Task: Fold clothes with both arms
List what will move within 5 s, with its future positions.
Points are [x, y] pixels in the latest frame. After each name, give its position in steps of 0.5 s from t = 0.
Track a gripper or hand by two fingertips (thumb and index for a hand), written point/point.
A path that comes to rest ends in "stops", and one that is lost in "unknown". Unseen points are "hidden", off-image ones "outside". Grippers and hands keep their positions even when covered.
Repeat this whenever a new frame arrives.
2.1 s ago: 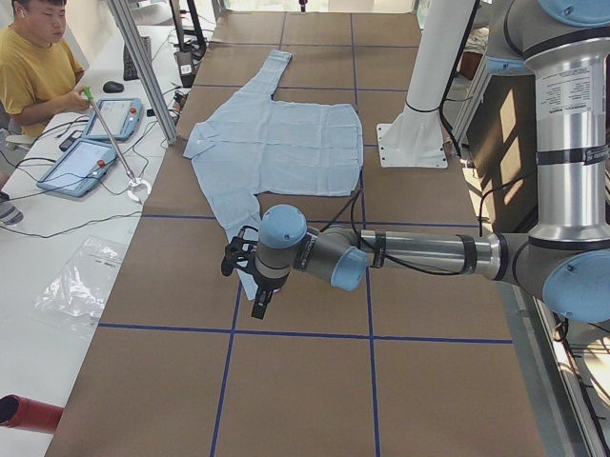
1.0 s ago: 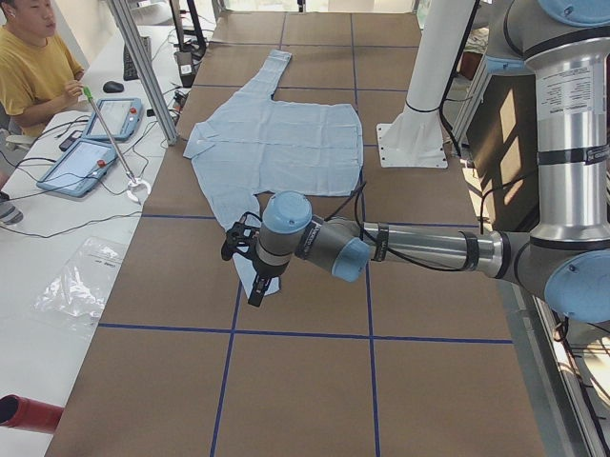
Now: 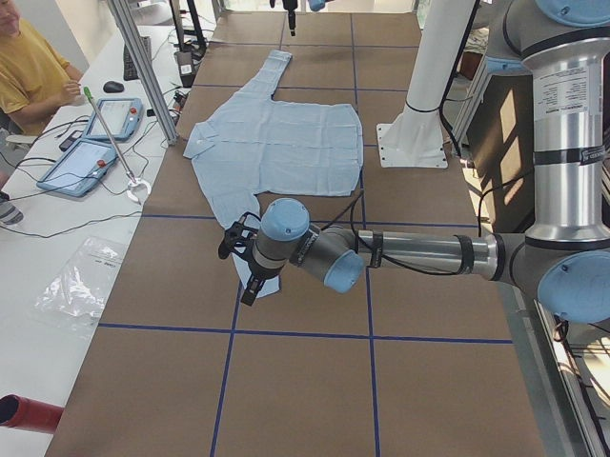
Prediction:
robot's right gripper: [291, 38]/[291, 30] [277, 44]/[278, 36] [272, 48]/[273, 40] [274, 52]/[274, 45] [276, 53]/[275, 46] [276, 53]/[276, 50] [275, 51]/[275, 51] [270, 51]/[270, 51] [270, 78]/[270, 78] [254, 117]/[254, 117] [241, 131]/[241, 131]

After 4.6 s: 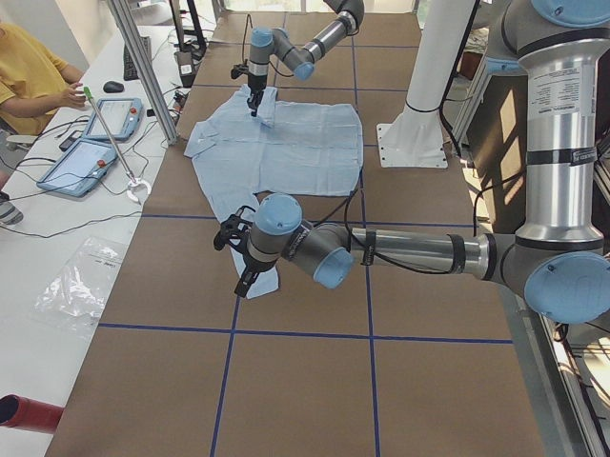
robot's left gripper: [243, 289]/[259, 262] [242, 287]/[259, 260] [243, 286]/[260, 258] [243, 286]/[260, 259] [242, 295]/[257, 267] [246, 293]/[254, 264] [270, 290]/[271, 263] [276, 294]/[277, 270] [277, 288]/[277, 278] [276, 273]/[276, 273] [249, 204]/[249, 204]
robot's right gripper: [251, 119]/[251, 119] [241, 132]/[241, 132] [241, 138]/[241, 138] [239, 142]/[243, 140] [234, 141]/[247, 135] [242, 124]/[254, 118] [256, 99]/[266, 95] [259, 95]/[269, 90] [259, 94]/[268, 89] [259, 92]/[269, 88] [258, 79]/[267, 75]

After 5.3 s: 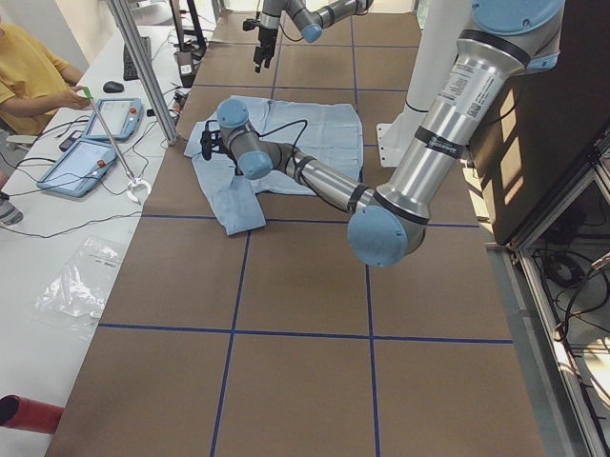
robot's left gripper: [241, 161]/[241, 161] [253, 117]/[253, 117] [271, 103]/[271, 103] [275, 103]/[274, 93] [284, 108]/[282, 86] [285, 137]/[287, 116] [285, 146]/[288, 124] stops
robot's right gripper: [257, 71]/[266, 67] [257, 62]/[265, 58] [260, 61]/[267, 55] [262, 61]/[269, 56] [279, 79]/[287, 73] [321, 99]/[329, 92] [344, 109]/[352, 101] [346, 109]/[353, 102] [347, 110]/[353, 102] [348, 109]/[351, 105] [350, 107]/[350, 106]

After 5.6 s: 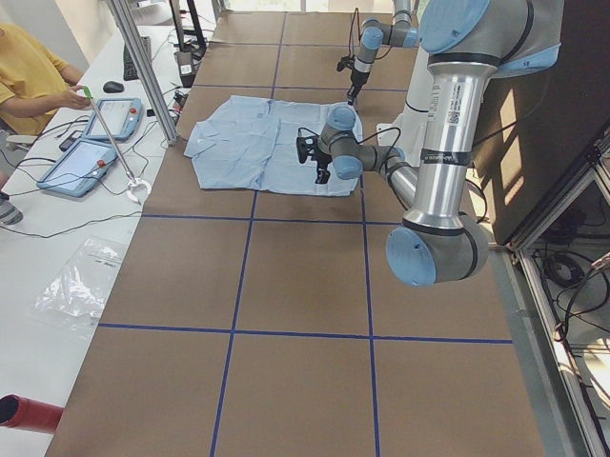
light blue shirt: [275, 147] [275, 147] [275, 147] [276, 145] [278, 143] [280, 141] [283, 140] [276, 141] [264, 142] [258, 143] [254, 144]
hand on the left: [84, 96]/[91, 102] [84, 96]/[91, 102] [84, 96]/[91, 102] [58, 72]/[62, 73] [23, 39]/[23, 34] [3, 20]/[1, 11] [3, 19]/[1, 10] [3, 20]/[1, 10] [4, 21]/[2, 11] [28, 35]/[29, 31] [60, 54]/[65, 57]
robot's left gripper: [318, 182]/[314, 161] [346, 194]/[340, 177] [349, 193]/[347, 185] [349, 189]/[349, 189] [355, 179]/[355, 179] [364, 165]/[364, 165] [366, 156]/[366, 156] [316, 152]/[316, 152] [273, 156]/[273, 156] [247, 165]/[247, 164] [230, 176]/[230, 176]
robot's right gripper: [350, 105]/[350, 105] [350, 105]/[350, 105] [350, 105]/[350, 105] [350, 105]/[350, 105] [351, 98]/[351, 98] [356, 90]/[356, 90] [356, 82]/[356, 82] [329, 77]/[329, 77] [299, 73]/[299, 73] [273, 75]/[273, 75] [258, 84]/[258, 84]

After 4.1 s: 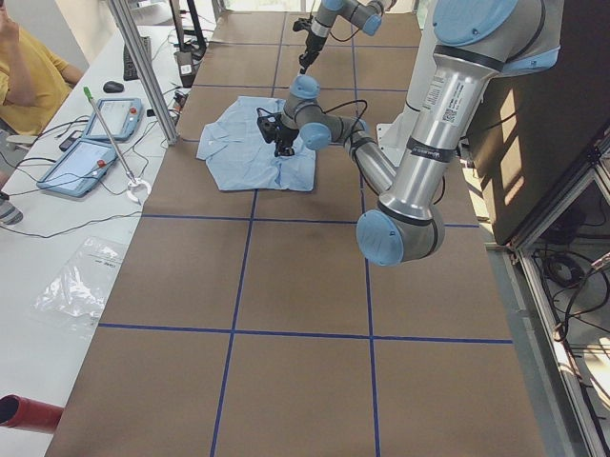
hand on the left: [4, 21]/[2, 11] [36, 40]/[38, 38] [69, 59]/[75, 64] [78, 65]/[85, 71] stops
robot's left gripper: [266, 158]/[266, 158] [241, 168]/[240, 168] [228, 178]/[227, 178] [224, 182]/[224, 182] [223, 183]/[223, 183] [223, 186]/[222, 186] [222, 186]/[222, 185] [221, 187]/[220, 184] [220, 191]/[218, 186] stops
robot's right gripper: [292, 73]/[292, 73] [268, 76]/[268, 76] [255, 87]/[255, 87] [249, 93]/[250, 92] [249, 93]/[249, 93] [248, 93]/[248, 93] [246, 93]/[246, 93] [243, 95]/[249, 91] [255, 93]/[262, 88] [278, 96]/[285, 90] [288, 100]/[295, 94]

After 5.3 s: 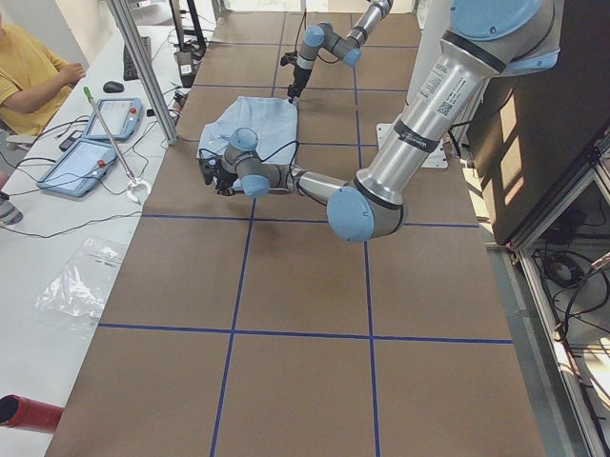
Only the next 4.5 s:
light blue shirt: [251, 145] [257, 140] [263, 136] [272, 131] [298, 125] [324, 119] stops
robot's left gripper: [220, 193]/[218, 188] [220, 194]/[218, 189] [220, 193]/[218, 188] [222, 184]/[221, 179] [248, 169]/[246, 164] [280, 164]/[277, 157] [308, 170]/[299, 156] [320, 170]/[311, 156] stops
robot's right gripper: [290, 102]/[297, 96] [292, 103]/[295, 100] [295, 100]/[295, 100] [323, 88]/[323, 88] [373, 93]/[373, 93] [392, 94]/[396, 89] [341, 89]/[353, 82] [307, 84]/[321, 79] stops

